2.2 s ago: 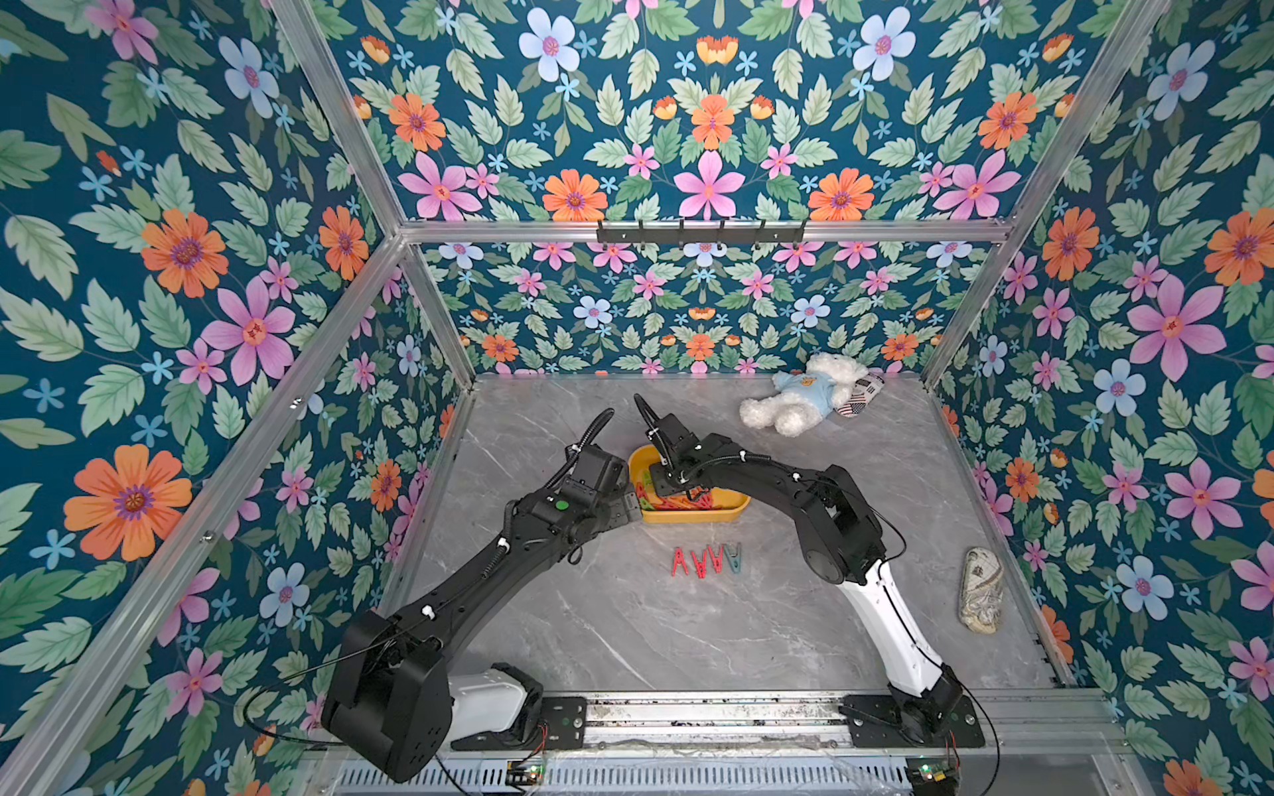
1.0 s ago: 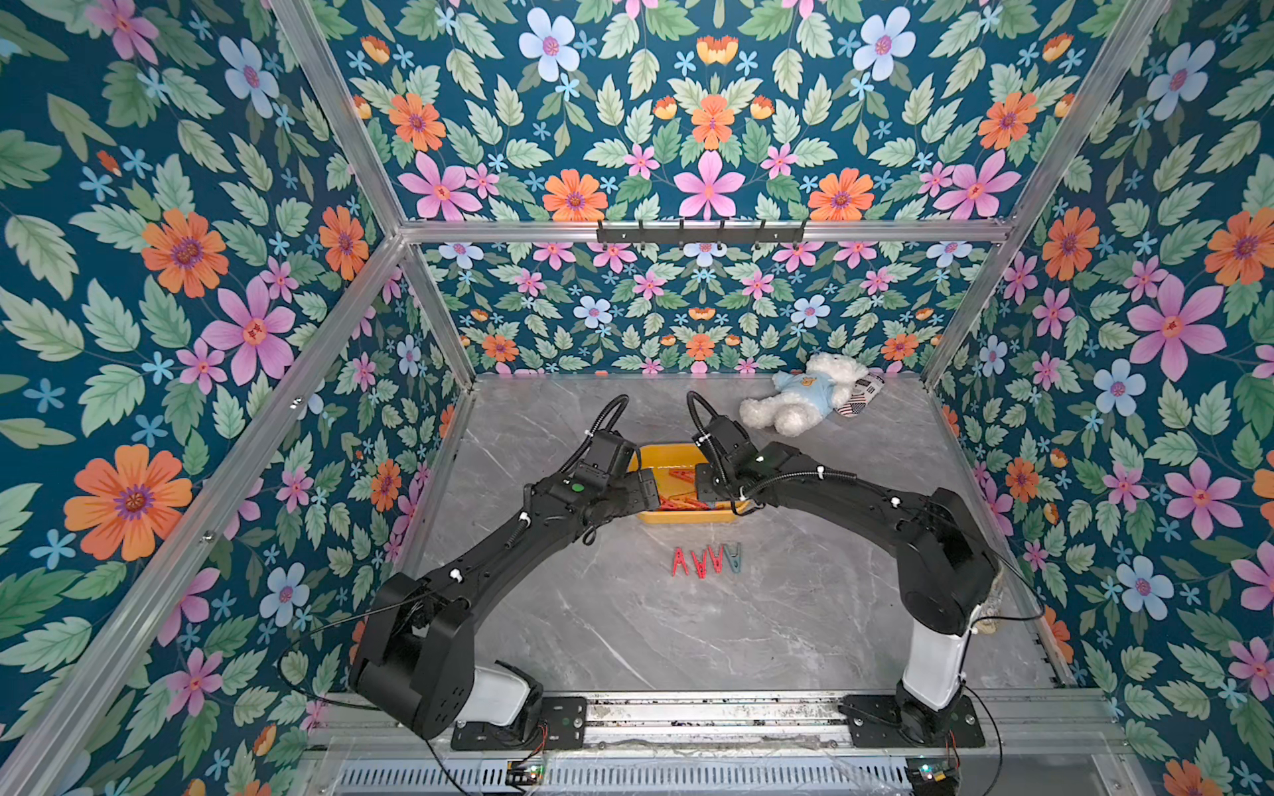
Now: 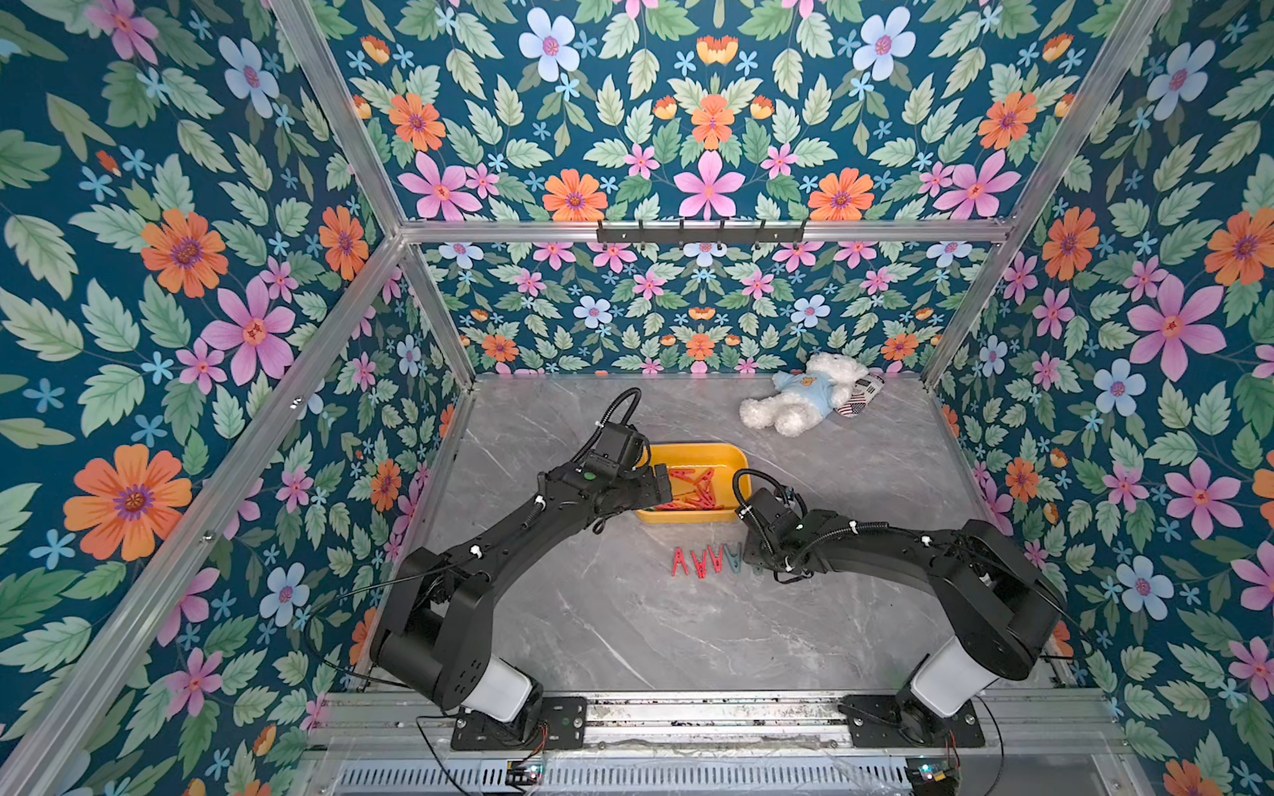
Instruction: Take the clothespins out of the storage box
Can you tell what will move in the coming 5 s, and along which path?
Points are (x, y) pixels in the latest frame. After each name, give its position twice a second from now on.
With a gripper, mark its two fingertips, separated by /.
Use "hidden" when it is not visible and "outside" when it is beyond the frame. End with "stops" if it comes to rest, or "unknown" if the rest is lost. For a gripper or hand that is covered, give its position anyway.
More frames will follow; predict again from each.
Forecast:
robot's left gripper: (626, 497)/(670, 487) (632, 494)/(672, 485) (648, 480)/(666, 475) (654, 480)/(665, 477) (656, 482)/(661, 480) (660, 477)/(661, 476) (658, 499)/(659, 498) (648, 553)/(650, 552) (656, 568)/(657, 568) stops
robot's right gripper: (758, 554)/(762, 555) (748, 536)/(764, 541) (734, 494)/(772, 504) (739, 479)/(785, 490) (739, 475)/(785, 485) (737, 474)/(781, 485) (720, 473)/(762, 482) (701, 479)/(742, 486) (705, 485)/(747, 491) stops

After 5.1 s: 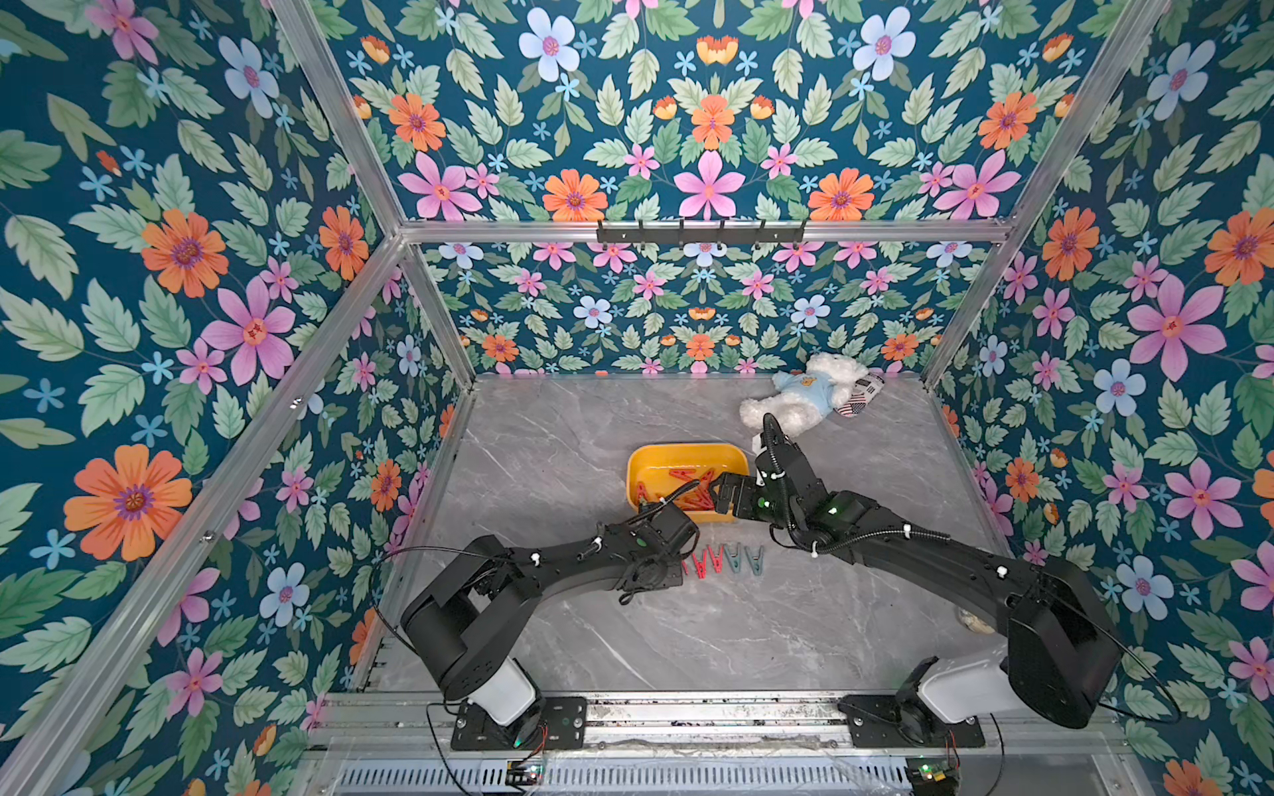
red clothespin: (703, 497) (703, 497) (703, 497) (704, 497) (705, 497) (705, 497) (705, 497) (711, 486) (732, 496) (724, 497) (713, 496)
robot's left gripper: (659, 575)/(661, 575) (655, 562)/(670, 560) (623, 524)/(669, 513) (599, 506)/(648, 490) (596, 502)/(644, 487) (597, 504)/(644, 488) (598, 506)/(645, 490) (600, 506)/(647, 490) (615, 501)/(661, 487) stops
robot's right gripper: (708, 487)/(750, 495) (708, 481)/(751, 489) (705, 471)/(734, 475) (698, 477)/(718, 479) (699, 480)/(711, 481) (699, 478)/(710, 479) (701, 481)/(706, 481) (709, 468)/(711, 468) (737, 480)/(739, 480) (714, 474)/(717, 475) (708, 476)/(716, 476)

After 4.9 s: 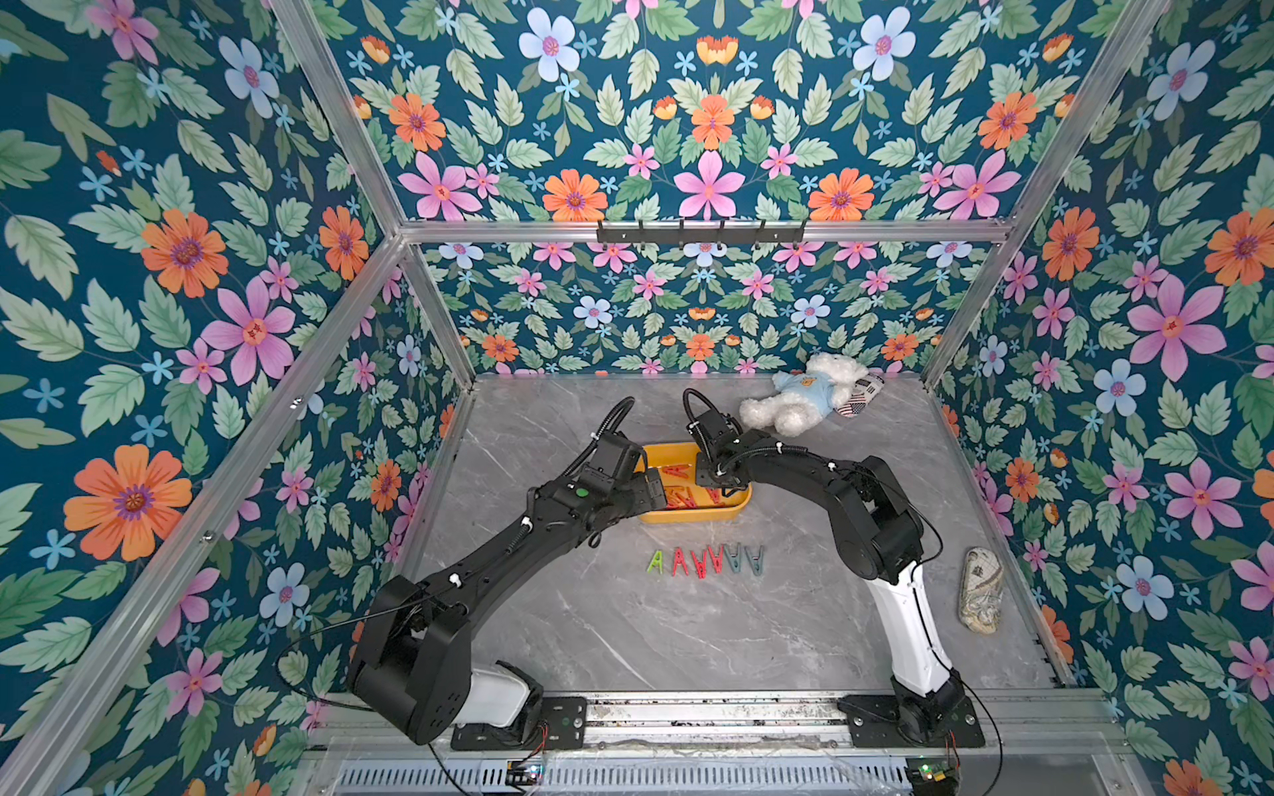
red clothespin: (713, 496) (713, 492) (715, 486) hidden hidden hidden hidden (778, 559) stops
robot's left gripper: (614, 503)/(660, 488) (615, 500)/(661, 487) (614, 500)/(660, 487) (619, 502)/(664, 489) (632, 502)/(677, 489) (635, 503)/(680, 491) (637, 500)/(682, 487) (653, 479)/(685, 471) (663, 480)/(686, 470) (668, 478)/(690, 468) (666, 480)/(677, 475)
robot's right gripper: (708, 477)/(715, 477) (708, 474)/(718, 474) (715, 464)/(716, 464) (736, 469)/(737, 469) (773, 525)/(774, 525) (784, 570)/(786, 570) (775, 563)/(786, 563) (763, 521)/(796, 524) (765, 485)/(812, 495) stops

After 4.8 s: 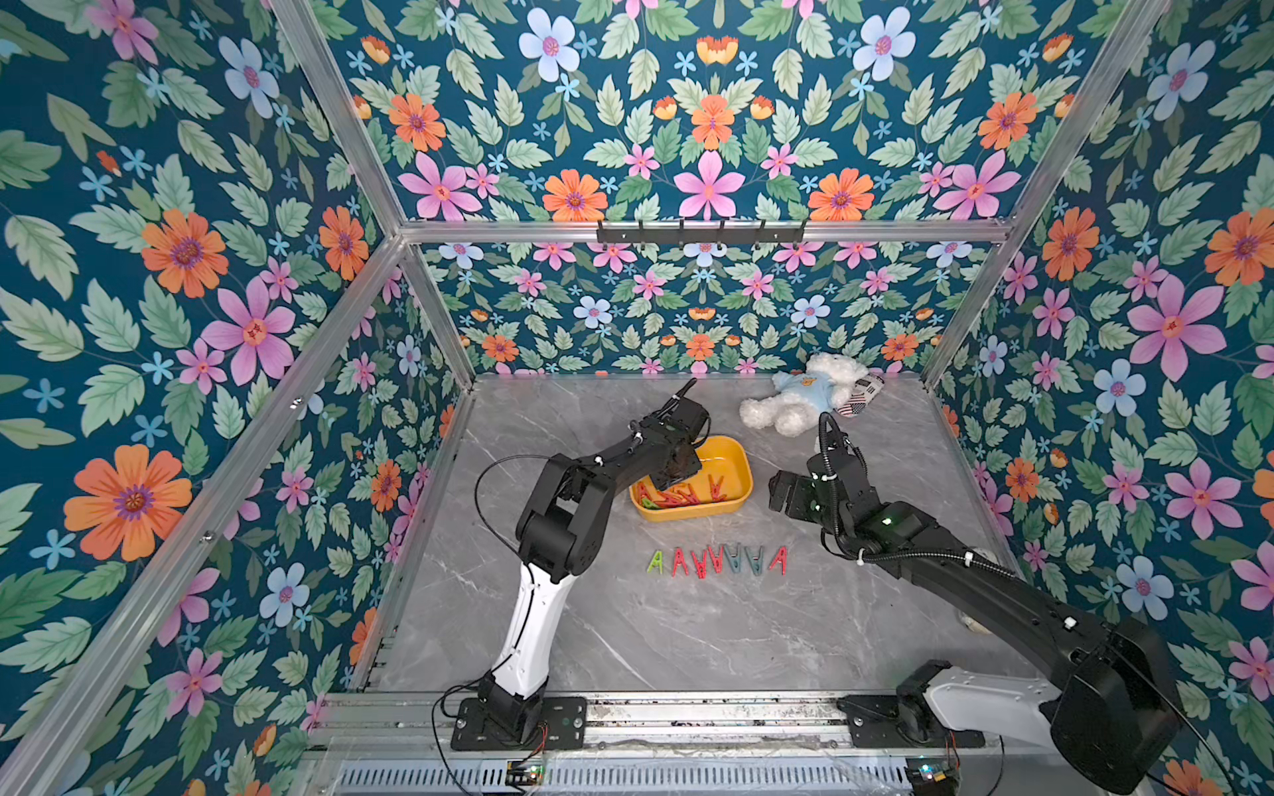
robot's left gripper: (669, 478)/(683, 471) (665, 483)/(668, 482) (653, 479)/(654, 479) (622, 510)/(623, 509) (610, 557)/(612, 557) (618, 571)/(621, 571) (611, 561)/(635, 561) (602, 517)/(651, 510) (601, 494)/(648, 483) stops
robot's right gripper: (770, 482)/(817, 493) (768, 483)/(813, 494) (752, 484)/(794, 494) (702, 495)/(738, 496) (690, 499)/(725, 498) (699, 500)/(736, 501) (697, 483)/(733, 486) (707, 476)/(724, 477) (702, 478)/(715, 478) (707, 479)/(709, 479) (716, 463)/(716, 463)

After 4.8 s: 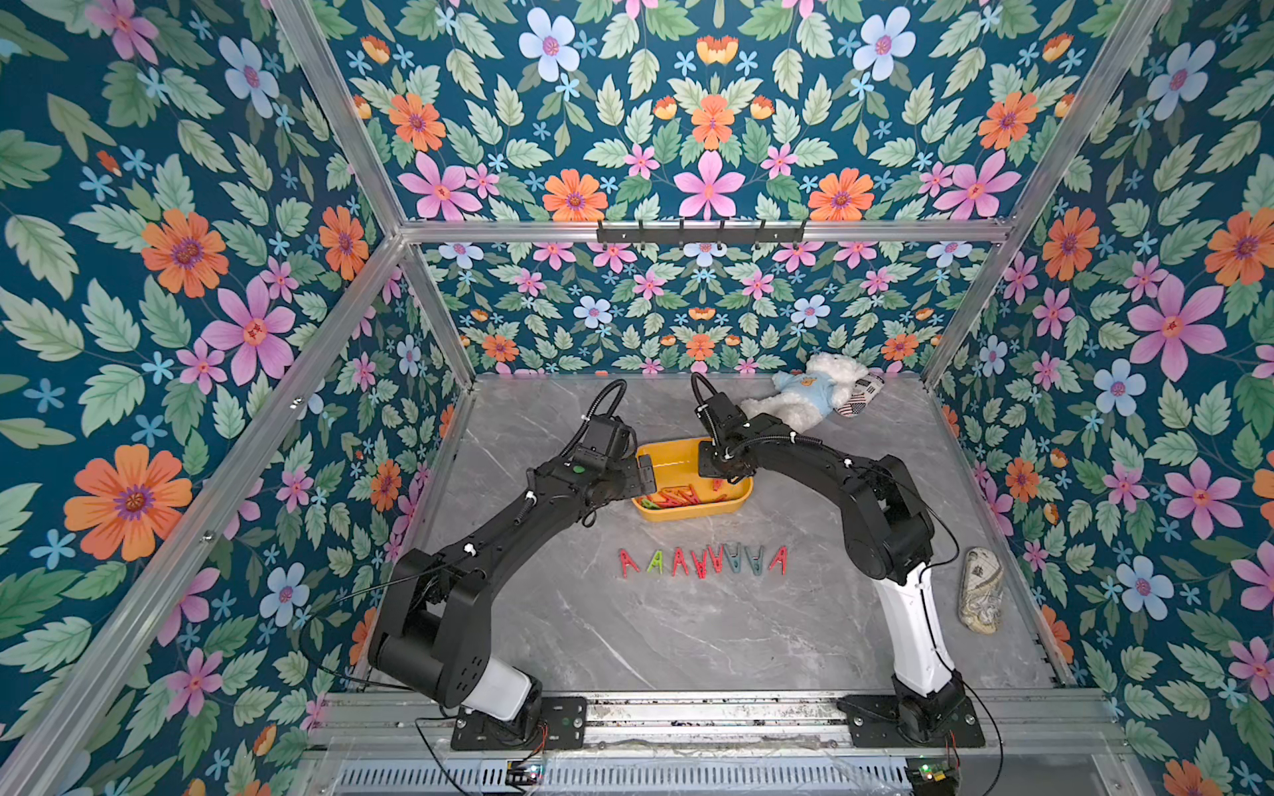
robot's left gripper: (603, 485)/(649, 475) (609, 493)/(654, 481) (634, 489)/(678, 480) (642, 489)/(687, 480) (637, 486)/(682, 476) (628, 484)/(671, 476) (620, 484)/(646, 480) (634, 486)/(636, 486) (632, 495)/(634, 494) (643, 502)/(645, 501) (629, 488)/(632, 487)
robot's right gripper: (709, 469)/(710, 469) (739, 473)/(740, 474) (782, 528)/(783, 528) (795, 553)/(796, 553) (792, 552)/(805, 554) (763, 507)/(804, 516) (741, 480)/(783, 492) (729, 477)/(769, 489) (733, 470)/(772, 483) (738, 474)/(778, 488) (729, 481)/(769, 494)

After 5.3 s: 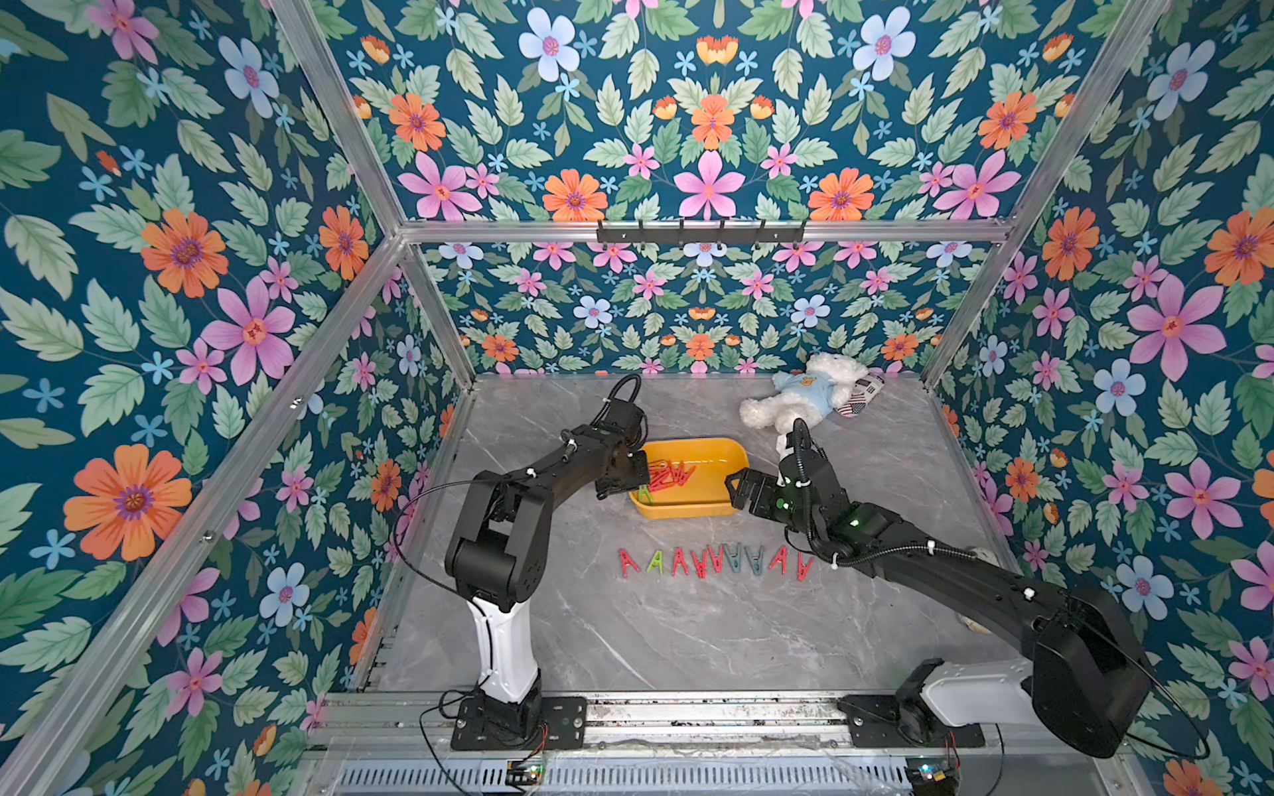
red clothespin: (679, 474) (679, 474) (679, 474) (679, 474) (680, 475) (681, 476) hidden hidden hidden (631, 619) (631, 619)
robot's left gripper: (632, 484)/(635, 483) (618, 470)/(644, 466) (666, 461)/(680, 461) (686, 460)/(697, 462) (692, 469)/(700, 472) (693, 457)/(694, 458) (677, 458)/(679, 458) (652, 523)/(654, 523) (639, 581)/(640, 581) (632, 600)/(636, 600) (628, 583)/(647, 582)
robot's right gripper: (726, 480)/(766, 492) (721, 478)/(761, 490) (720, 480)/(760, 492) (730, 480)/(770, 493) (738, 484)/(779, 497) (737, 486)/(779, 499) (723, 480)/(763, 489) (705, 487)/(743, 493) (696, 491)/(734, 498) (689, 490)/(728, 497) (677, 479)/(715, 486)

